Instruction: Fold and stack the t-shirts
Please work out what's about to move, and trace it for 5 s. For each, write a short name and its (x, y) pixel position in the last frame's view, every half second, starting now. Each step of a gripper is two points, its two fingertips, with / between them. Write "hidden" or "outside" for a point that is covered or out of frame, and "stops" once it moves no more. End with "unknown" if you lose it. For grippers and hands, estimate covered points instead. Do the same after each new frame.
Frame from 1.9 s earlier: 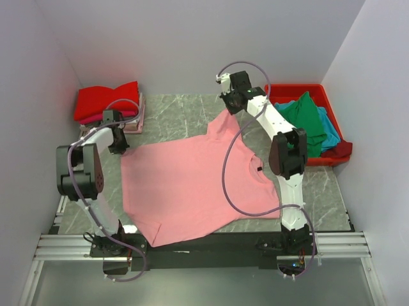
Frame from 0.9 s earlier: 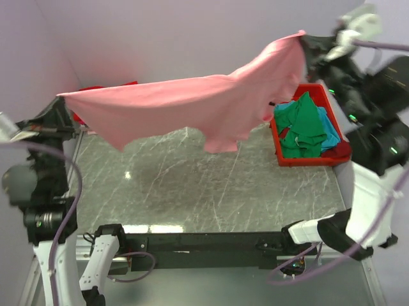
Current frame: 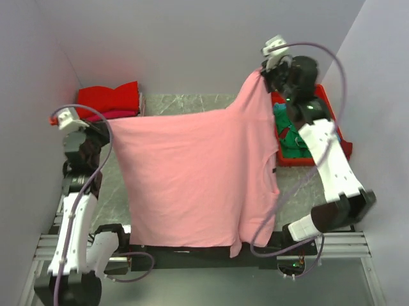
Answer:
pink t-shirt: (201, 173) (196, 167) (195, 166) (195, 165) (196, 166) (196, 167) (196, 169) (196, 171) (196, 172) stops
robot's left gripper: (105, 122)/(105, 122) (118, 144)/(118, 144) (114, 138)/(114, 138) (114, 139)/(114, 139) (112, 139)/(112, 139) (112, 143)/(112, 143) (112, 147)/(112, 147) (114, 152)/(114, 152) (117, 157)/(117, 157) (111, 162)/(119, 152) (98, 143)/(109, 133)
robot's right gripper: (263, 70)/(263, 70) (228, 100)/(228, 100) (228, 96)/(228, 96) (236, 92)/(236, 92) (238, 101)/(238, 101) (239, 104)/(239, 104) (241, 107)/(241, 107) (243, 111)/(243, 111) (244, 112)/(244, 112) (245, 119)/(245, 119) (246, 122)/(246, 122)

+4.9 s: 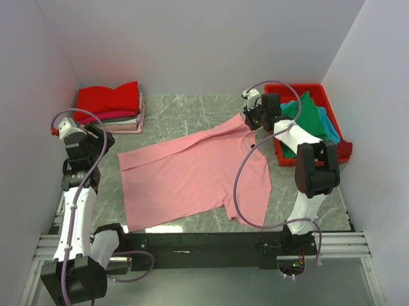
robot's left gripper: (99, 144)/(110, 133) (100, 148)/(113, 139) (103, 153)/(117, 146) (105, 154)/(119, 147) stops
robot's right gripper: (246, 122)/(246, 122) (246, 127)/(246, 127) (247, 132)/(247, 132) (246, 143)/(253, 134) (224, 136)/(230, 129) (223, 140)/(229, 135) (224, 143)/(228, 139) (224, 142)/(227, 139) (224, 141)/(227, 137) (224, 141)/(228, 138) (225, 142)/(226, 141)

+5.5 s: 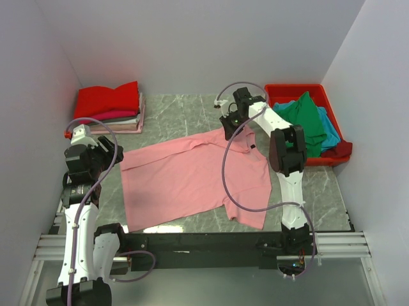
robot's left gripper: (108, 154)/(121, 147) (108, 154)/(121, 147) (108, 154)/(121, 147) (110, 157)/(124, 147) (123, 167)/(129, 157) (119, 160)/(125, 151) (118, 157)/(122, 151) (116, 152)/(120, 146) (114, 140)/(123, 128) (154, 201)/(160, 193) (143, 223)/(149, 214)
robot's right gripper: (226, 140)/(226, 140) (223, 153)/(223, 153) (222, 161)/(223, 158) (241, 122)/(245, 120) (240, 127)/(244, 127) (244, 124)/(244, 124) (246, 123)/(246, 123) (249, 123)/(249, 123) (243, 120)/(252, 117) (236, 158)/(240, 143) (238, 181)/(240, 165)

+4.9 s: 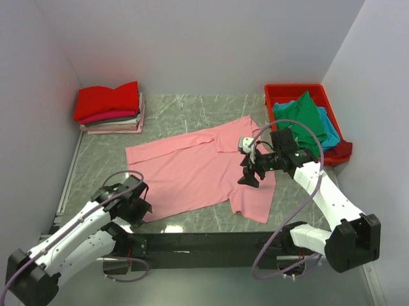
pink t-shirt: (201, 171) (201, 171) (201, 171) (201, 171) (201, 171) (201, 171) (201, 171) (201, 170) (201, 167) (201, 164) (202, 159)
robot's left gripper: (144, 222)/(150, 213) (144, 222)/(149, 215) (147, 219)/(147, 219) (147, 215)/(147, 215) (147, 215)/(147, 215) (147, 215)/(147, 215) (149, 214)/(149, 214) (148, 209)/(148, 209) (144, 206)/(144, 206) (142, 196)/(142, 196) (140, 186)/(140, 186)
robot's right gripper: (238, 181)/(240, 166) (240, 181)/(243, 165) (248, 189)/(248, 173) (261, 219)/(256, 207) (268, 218)/(262, 211) (267, 222)/(262, 217) (262, 219)/(262, 219) (258, 194)/(258, 194) (261, 172)/(261, 172) (260, 158)/(260, 158) (262, 149)/(262, 149)

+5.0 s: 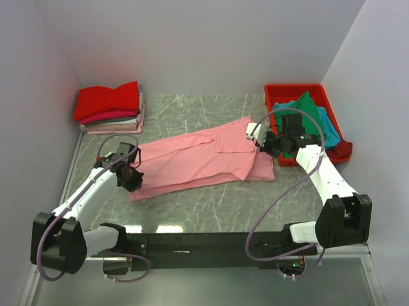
robot's left gripper: (140, 186)/(140, 186) (140, 180)/(140, 180) (140, 178)/(140, 178) (140, 178)/(140, 178) (140, 178)/(140, 178) (136, 177)/(140, 172) (125, 161)/(137, 150) (123, 161)/(137, 152) (122, 160)/(138, 153) (122, 160)/(138, 153) (117, 160)/(134, 154)
robot's right gripper: (262, 149)/(262, 149) (262, 141)/(262, 141) (259, 137)/(259, 137) (255, 128)/(255, 128) (251, 128)/(251, 128) (250, 125)/(250, 125) (248, 127)/(248, 127) (243, 125)/(243, 125) (242, 124)/(242, 124) (237, 125)/(242, 120) (234, 149)/(238, 145)

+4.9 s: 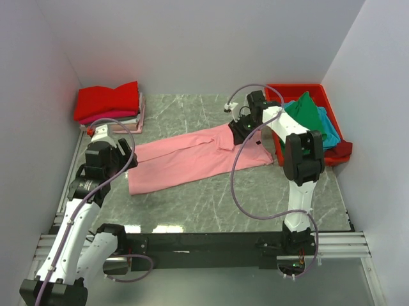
pink t-shirt: (201, 156) (201, 156) (201, 156) (201, 156) (201, 156) (201, 156) (201, 156) (201, 156) (201, 157) (201, 166) (201, 166)
robot's left gripper: (118, 160)/(135, 155) (114, 160)/(132, 154) (114, 161)/(132, 154) (114, 161)/(132, 154) (114, 161)/(132, 154) (122, 160)/(139, 153) (90, 151)/(108, 138) (89, 158)/(108, 145) (98, 155)/(118, 145) (133, 139)/(150, 135) (189, 121)/(201, 120)
robot's right gripper: (234, 144)/(238, 140) (232, 155)/(237, 149) (227, 154)/(231, 144) (228, 146)/(228, 144) (216, 142)/(217, 136) (218, 136)/(221, 127) (157, 206)/(153, 192) (147, 190)/(146, 179) (150, 194)/(150, 194) (171, 216)/(168, 205) (233, 163)/(237, 149)

